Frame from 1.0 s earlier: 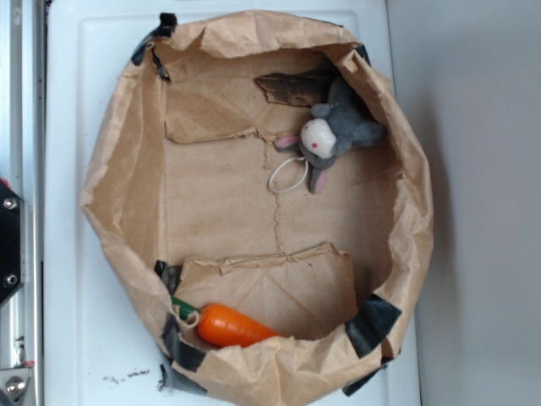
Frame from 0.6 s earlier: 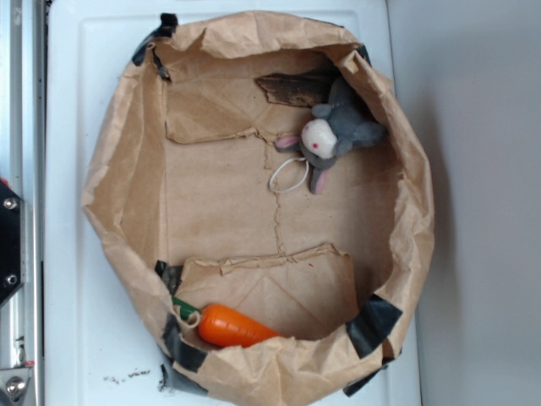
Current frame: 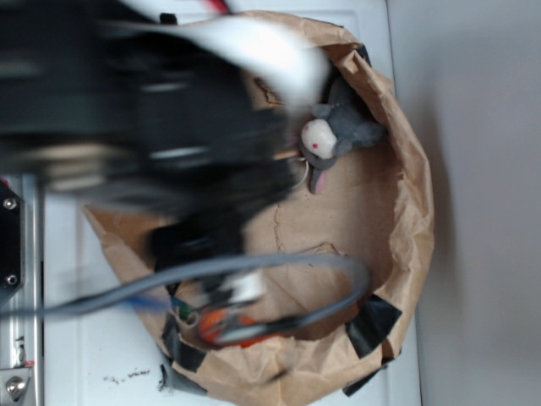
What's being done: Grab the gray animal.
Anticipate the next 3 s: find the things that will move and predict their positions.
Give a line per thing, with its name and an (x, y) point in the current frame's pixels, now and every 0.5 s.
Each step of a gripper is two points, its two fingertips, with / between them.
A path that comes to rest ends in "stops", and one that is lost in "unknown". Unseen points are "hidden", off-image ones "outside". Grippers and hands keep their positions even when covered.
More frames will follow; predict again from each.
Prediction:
gray plush bunny: (338, 129) (338, 129) (338, 129) (340, 132) (350, 145) (332, 165) (249, 193)
black robot gripper: (190, 211)/(258, 199) (258, 192)/(325, 183) (272, 179)/(335, 169) (292, 149)/(346, 138) (330, 127)/(365, 157) (319, 149)/(346, 176) (237, 178)/(262, 205)

